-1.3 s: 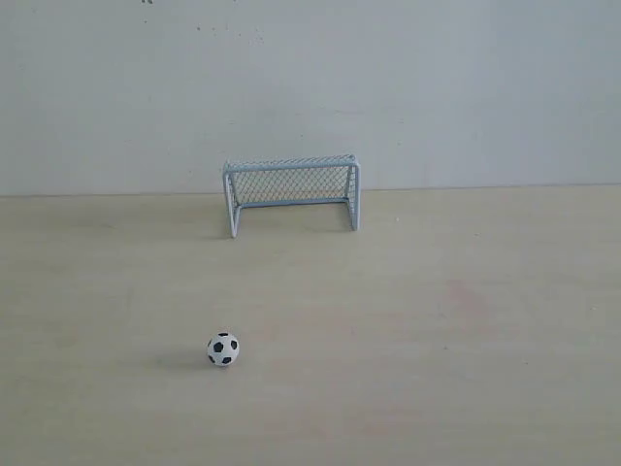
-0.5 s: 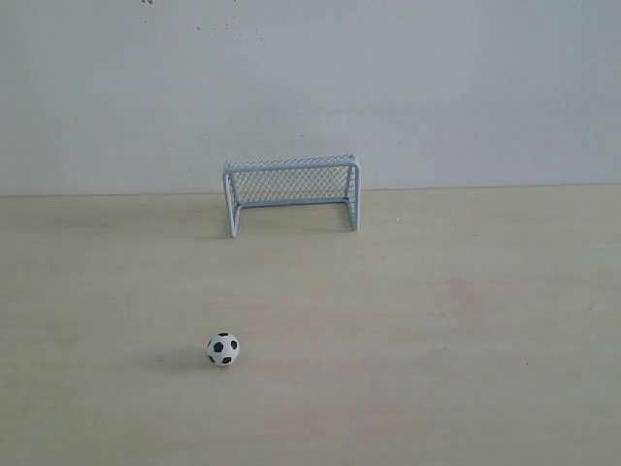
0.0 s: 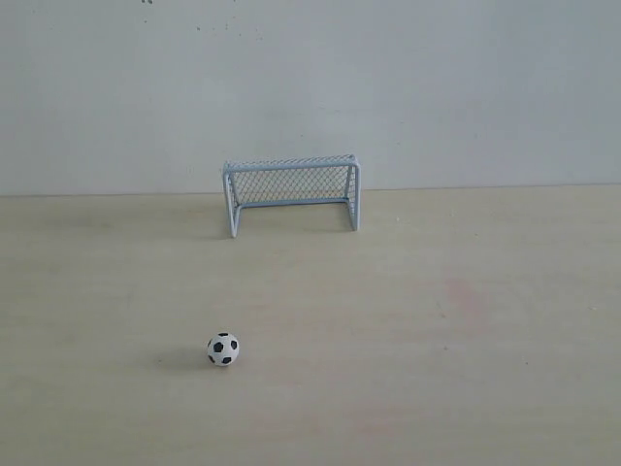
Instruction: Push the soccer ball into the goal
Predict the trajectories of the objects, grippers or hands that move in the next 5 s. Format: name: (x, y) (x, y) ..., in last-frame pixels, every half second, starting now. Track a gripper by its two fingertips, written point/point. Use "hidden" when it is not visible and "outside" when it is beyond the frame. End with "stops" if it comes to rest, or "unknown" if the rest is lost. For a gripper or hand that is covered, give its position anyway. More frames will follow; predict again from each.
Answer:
black and white soccer ball: (223, 349) (223, 349) (223, 349) (223, 349) (223, 349) (223, 349) (223, 349) (223, 349) (223, 349) (240, 323) (261, 290)
robot's left gripper: outside outside outside outside (45, 386)/(43, 391) (170, 377)/(169, 383) (186, 389)/(184, 394) (193, 380)/(192, 384) (180, 385)/(178, 389) (194, 382)/(192, 386) (200, 391)/(198, 394)

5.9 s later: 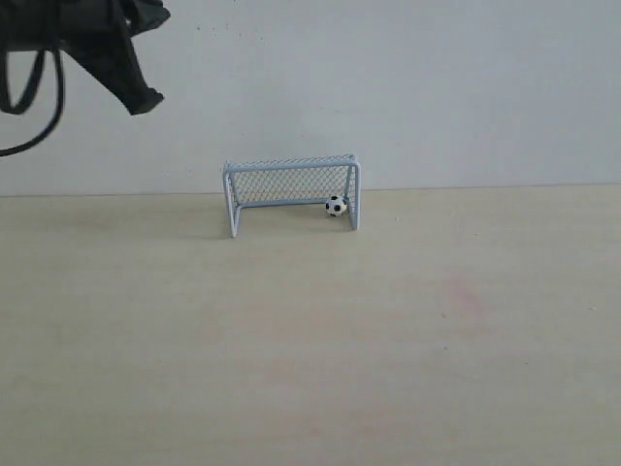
black and white soccer ball: (336, 206) (332, 217) (319, 228) (301, 242) (276, 257) (248, 278) (218, 305) (167, 352) (99, 423) hidden hidden
robot's left gripper: (159, 11)/(161, 16) outside outside outside outside outside outside outside outside outside outside

